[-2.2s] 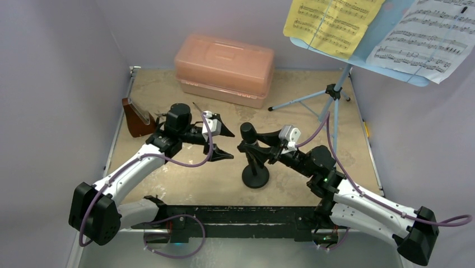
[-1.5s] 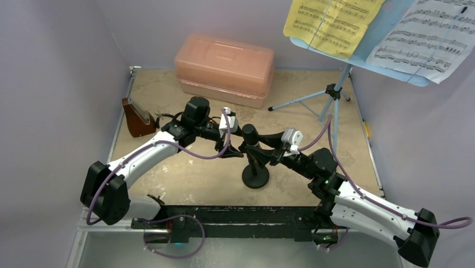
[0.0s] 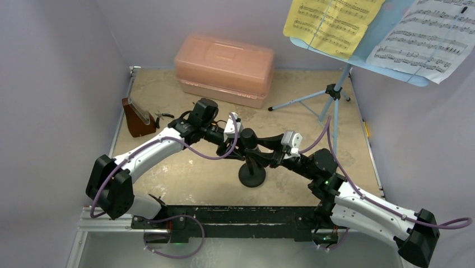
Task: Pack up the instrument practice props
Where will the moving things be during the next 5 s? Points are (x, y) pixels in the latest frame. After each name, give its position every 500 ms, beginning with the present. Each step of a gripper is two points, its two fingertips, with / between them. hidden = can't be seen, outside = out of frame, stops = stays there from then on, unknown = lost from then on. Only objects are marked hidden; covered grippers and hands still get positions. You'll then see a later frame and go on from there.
black microphone: (251, 149) (252, 148) (256, 146) (265, 142) (270, 132) (265, 119) (241, 114) (229, 112) (226, 112) (205, 115) (177, 126)
black round-base microphone stand: (250, 166) (241, 164) stops
robot's left gripper: (248, 152)/(246, 159) (242, 151)/(241, 158) (240, 150)/(241, 157) (239, 150)/(240, 157) (237, 144)/(239, 160) (230, 129)/(237, 151) (223, 118)/(234, 141) (217, 112)/(228, 129) (224, 122)/(228, 128) (206, 123)/(211, 126) (173, 133)/(179, 132)
robot's right gripper: (246, 148)/(250, 140) (248, 147)/(252, 139) (252, 146)/(257, 138) (262, 140)/(268, 133) (265, 132)/(271, 125) (262, 119)/(268, 113) (236, 112)/(242, 105) (221, 116)/(225, 108) (221, 116)/(225, 109) (235, 131)/(250, 112) (245, 136)/(262, 120)

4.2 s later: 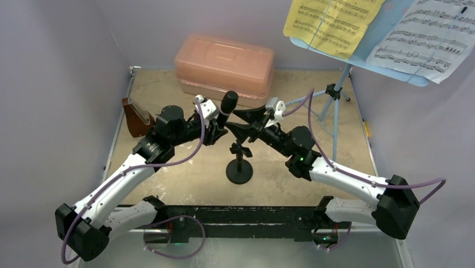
black microphone: (226, 113) (192, 116) (169, 131) (161, 139) (162, 141) stops
robot's left gripper: (223, 124)/(227, 130) (191, 125)/(197, 126) (162, 138)/(168, 137) (158, 153)/(164, 152) (160, 152)/(166, 151) (164, 152)/(170, 151) (163, 151)/(171, 150) (161, 143)/(170, 141) (154, 123)/(168, 120) (176, 128)/(192, 128) (205, 131)/(218, 139)
robot's right gripper: (226, 123)/(233, 112) (241, 135)/(257, 117) (246, 135)/(264, 120) (249, 134)/(267, 119) (249, 135)/(267, 119) (249, 135)/(267, 119) (249, 135)/(267, 119) (249, 134)/(267, 119) (250, 134)/(269, 119) (259, 134)/(278, 121) (266, 136)/(285, 127)

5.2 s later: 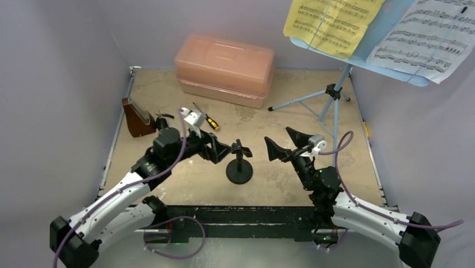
black round-base microphone stand: (239, 164) (239, 164) (240, 163) (225, 152) (198, 133) (161, 135) (134, 139) (135, 139) (134, 139) stops
robot's left gripper: (219, 139)/(233, 148) (232, 153)/(251, 165) (237, 151)/(250, 156) (236, 147)/(240, 147) (194, 115)/(198, 114) (141, 113)/(144, 110) (120, 128)/(122, 125) (124, 127)/(127, 125) (125, 126)/(131, 121) (121, 128)/(134, 118) (130, 123)/(147, 112)

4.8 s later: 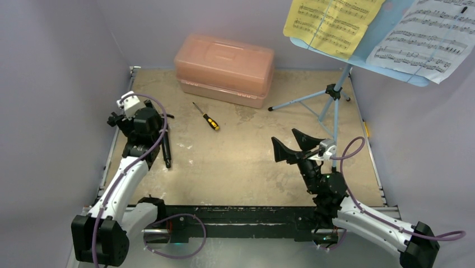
light blue tripod music stand: (350, 67) (350, 67) (350, 67) (350, 67) (350, 67) (350, 67) (350, 67) (348, 70) (338, 73) (321, 70) (312, 68)
yellow sheet music: (332, 23) (332, 23) (332, 23) (332, 23) (332, 23) (332, 23) (331, 24) (330, 28) (319, 35) (299, 39) (289, 40)
white sheet music: (426, 37) (426, 37) (426, 37) (426, 37) (426, 37) (426, 37) (426, 38) (426, 40) (416, 41) (392, 35) (379, 33)
robot's left gripper: (130, 123)/(146, 112) (127, 123)/(147, 113) (151, 121)/(174, 119) (162, 122)/(184, 124) (167, 124)/(189, 128) (172, 126)/(194, 130) (174, 130)/(195, 133) (173, 130)/(195, 133) (173, 127)/(195, 131) (182, 117)/(203, 123) (193, 99)/(212, 110)
robot's right gripper: (273, 137)/(292, 129) (274, 132)/(294, 125) (276, 126)/(295, 127) (296, 119)/(318, 125) (310, 100)/(333, 110) (323, 87)/(345, 97) (328, 80)/(345, 88) (329, 88)/(343, 92) (312, 96)/(326, 95) (291, 98)/(303, 94) (285, 99)/(297, 93)

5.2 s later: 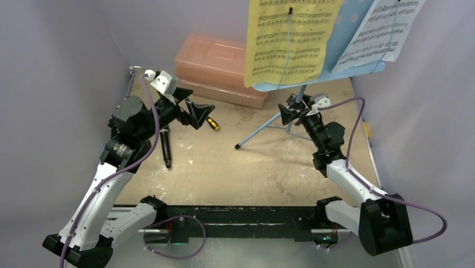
yellow sheet music: (289, 40) (289, 40) (289, 40) (289, 40) (289, 40) (289, 40) (289, 40) (282, 40) (273, 40) (264, 41) (237, 48)
robot's left gripper: (195, 91)/(214, 105) (201, 79)/(218, 96) (205, 68)/(220, 88) (219, 61)/(230, 79) (232, 54)/(239, 69) (244, 56)/(252, 66) (248, 60)/(254, 67) (252, 62)/(256, 66) (252, 60)/(252, 60) (220, 51)/(220, 51) (190, 53)/(190, 53)
robot's right gripper: (280, 103)/(300, 93) (289, 112)/(308, 109) (299, 116)/(319, 111) (302, 104)/(319, 93) (304, 83)/(314, 74) (290, 70)/(297, 63) (283, 65)/(289, 60) (280, 64)/(284, 60) (283, 61)/(283, 61) stops

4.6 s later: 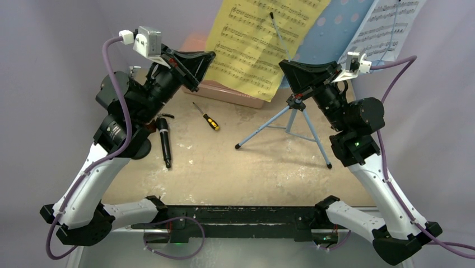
yellow sheet music: (260, 41) (229, 51) (192, 72) (197, 109) (205, 122) (200, 131) (194, 136) (190, 143) (185, 149) (189, 149) (193, 148)
robot's left gripper: (214, 51)/(214, 51) (180, 54)/(180, 54) (142, 69)/(142, 69) (162, 90)/(162, 90) (183, 112)/(183, 112) (175, 135)/(175, 135) (166, 146)/(166, 146) (165, 157)/(165, 157) (162, 159)/(162, 159) (175, 157)/(175, 157) (183, 162)/(183, 162)
robot's right gripper: (284, 61)/(284, 61) (284, 60)/(284, 60) (284, 60)/(284, 60) (284, 62)/(287, 60) (288, 79)/(302, 69) (296, 85)/(312, 76) (295, 90)/(313, 82) (293, 98)/(310, 91) (298, 104)/(314, 95) stops

